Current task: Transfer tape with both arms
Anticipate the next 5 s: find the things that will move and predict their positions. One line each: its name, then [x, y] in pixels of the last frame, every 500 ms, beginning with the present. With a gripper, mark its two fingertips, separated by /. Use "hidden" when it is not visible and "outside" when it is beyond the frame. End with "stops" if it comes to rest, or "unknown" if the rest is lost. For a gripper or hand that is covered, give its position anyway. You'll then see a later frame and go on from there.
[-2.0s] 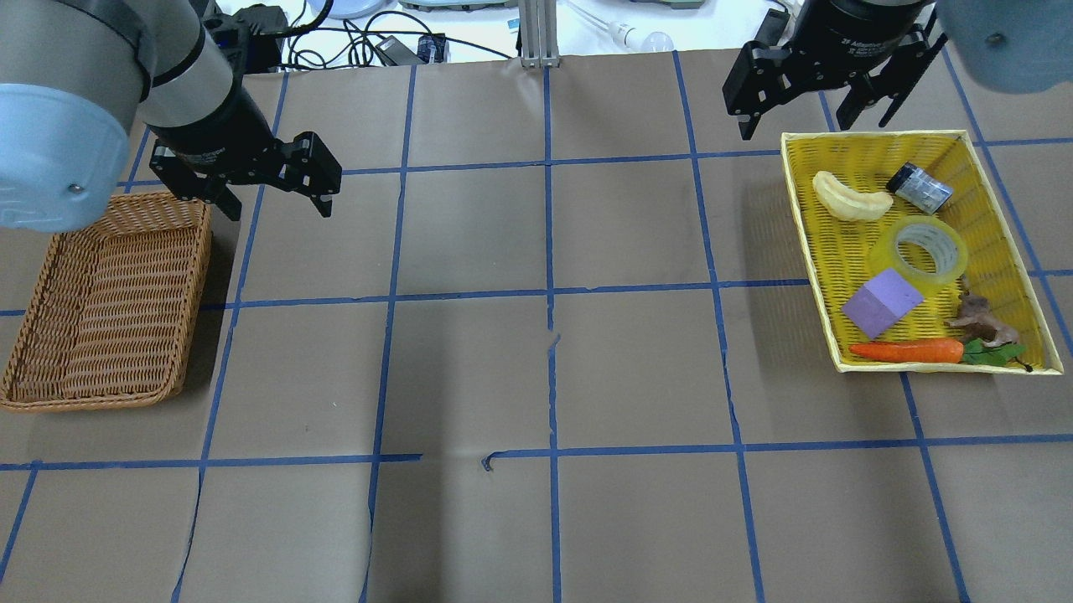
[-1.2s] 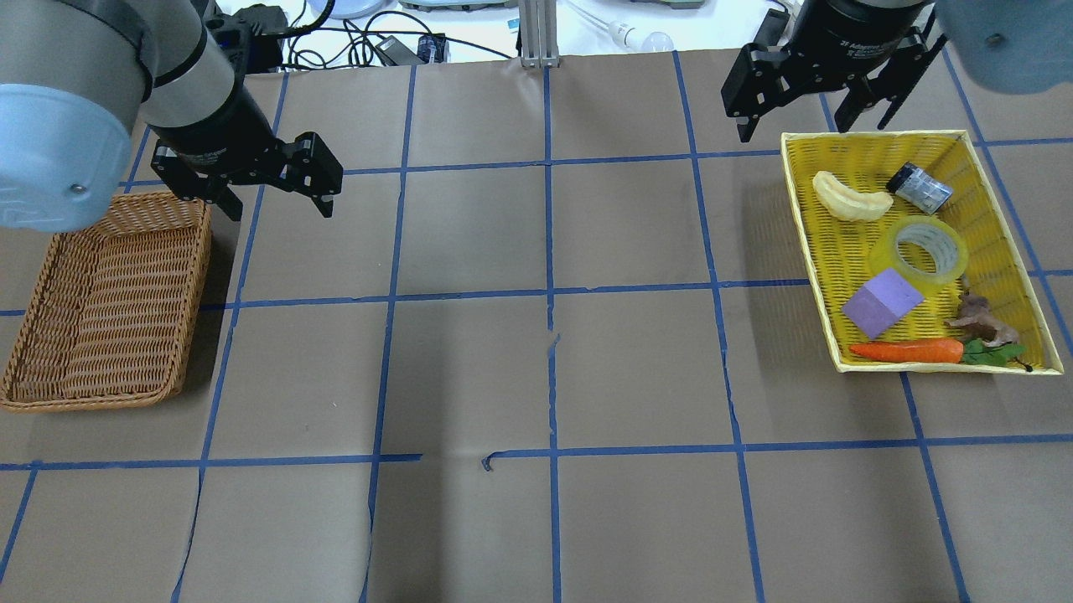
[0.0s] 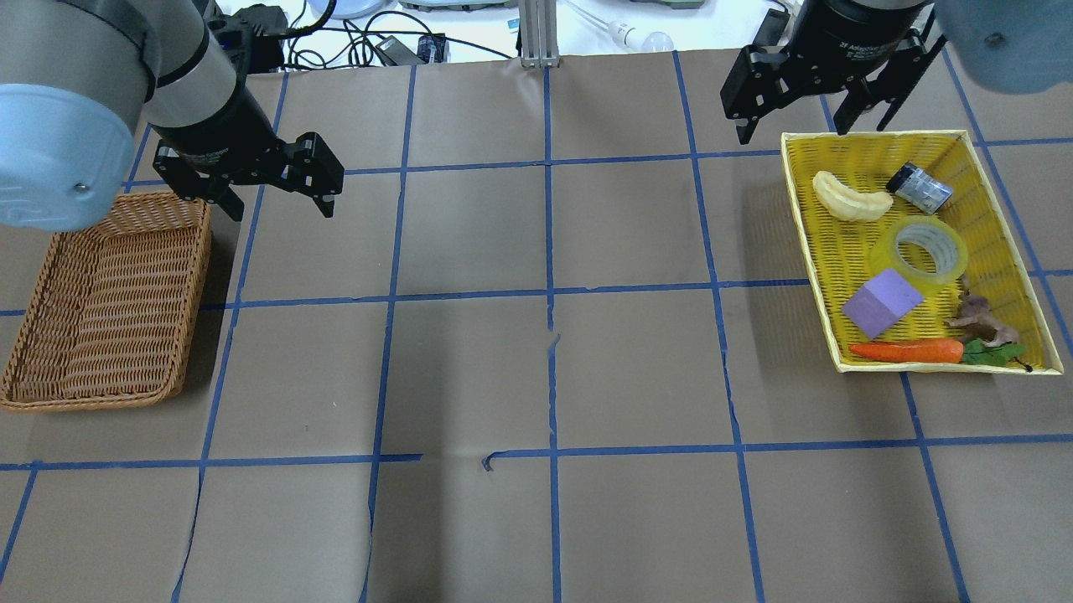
yellow tape roll: [920, 256] [920, 256] [920, 256] [920, 256] [920, 256] [920, 256] [931, 239] [906, 172] [789, 141] [648, 147] [559, 158]
robot's right gripper: [746, 136]/[835, 128] [773, 130]/[859, 117] [868, 143]/[935, 116] [929, 183]/[975, 151] [929, 238]/[967, 211] [932, 246]/[952, 232] [951, 222]/[960, 216] [939, 154]/[950, 147] [812, 127]/[826, 123] [641, 140]/[655, 138] [582, 156]/[594, 156]

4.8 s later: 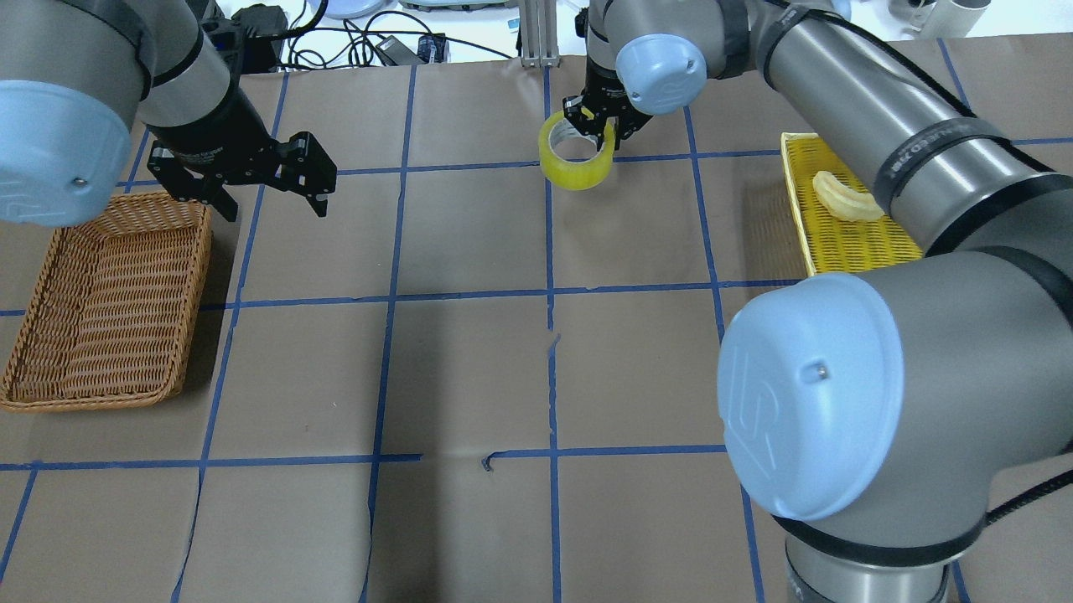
yellow tape roll: [575, 151] [548, 170] [540, 181] [542, 183] [542, 183] [542, 183] [542, 183] [544, 184] [549, 185] [492, 176] [336, 173]
robot's left gripper: [238, 215]/[320, 209] [238, 215]/[320, 209] [238, 218]/[321, 212] [246, 203]/[325, 197] [306, 151]/[374, 138] [397, 145]/[453, 131] [459, 172]/[511, 163] [492, 188]/[539, 179] [517, 190]/[532, 187] [494, 174]/[507, 173] [358, 155]/[372, 153]
robot's right gripper: [602, 145]/[615, 144] [569, 169]/[581, 168] [555, 167]/[585, 165] [553, 119]/[617, 113] [672, 110]/[753, 101] [723, 161]/[811, 151] stops

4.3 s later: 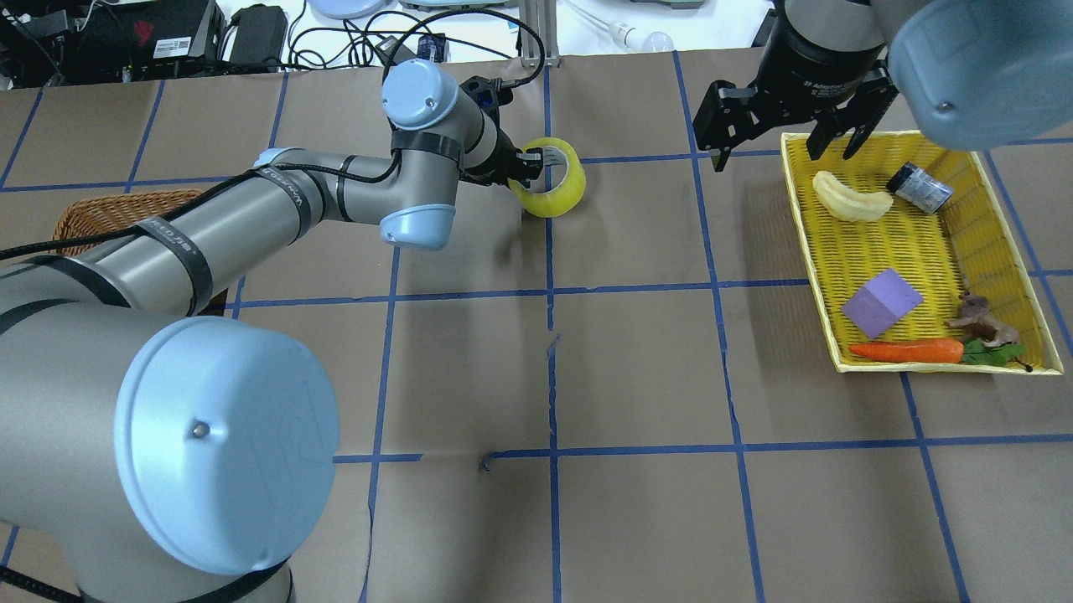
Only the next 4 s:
yellow tape roll: [547, 178] [391, 174] [234, 171] [108, 248] [93, 276] [114, 303] stops
robot's left gripper: [511, 182]/[524, 180] [421, 159]/[435, 158] [201, 172]/[216, 172] [54, 251]/[68, 252] [49, 267]/[67, 268] [6, 242]/[69, 244] [53, 187]/[132, 171] [202, 146]/[285, 142] [281, 160]/[362, 165]

